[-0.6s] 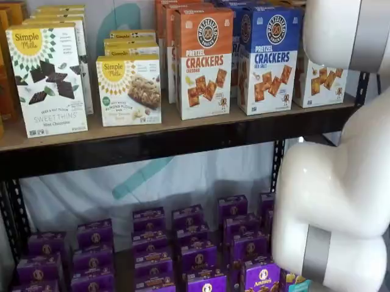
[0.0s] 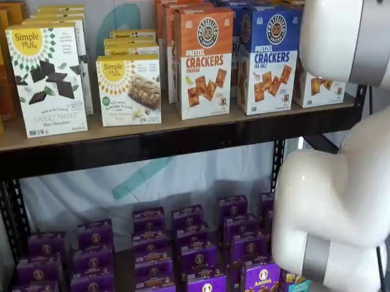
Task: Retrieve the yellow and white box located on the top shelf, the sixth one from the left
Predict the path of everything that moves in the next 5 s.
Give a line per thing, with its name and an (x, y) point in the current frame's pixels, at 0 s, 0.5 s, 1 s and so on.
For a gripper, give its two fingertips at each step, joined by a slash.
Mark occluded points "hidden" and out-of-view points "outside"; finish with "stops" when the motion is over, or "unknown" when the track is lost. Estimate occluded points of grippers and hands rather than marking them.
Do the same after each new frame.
robot gripper: (313, 58)/(378, 58) (309, 55)/(372, 55) (307, 51)/(369, 51) (310, 45)/(367, 45) (311, 42)/(365, 42) (311, 40)/(364, 40) (312, 39)/(361, 39) (313, 39)/(357, 39) stops

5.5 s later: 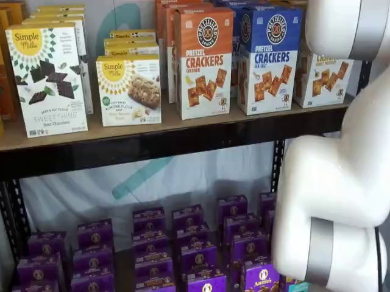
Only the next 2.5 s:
yellow and white pretzel crackers box: (327, 55) (326, 54) (330, 51) (338, 55) (338, 64) (326, 78)
robot gripper: (314, 39)/(358, 39) (314, 38)/(357, 38) (318, 36)/(362, 38) (326, 41)/(374, 43) (327, 49)/(377, 51) (314, 63)/(371, 66)

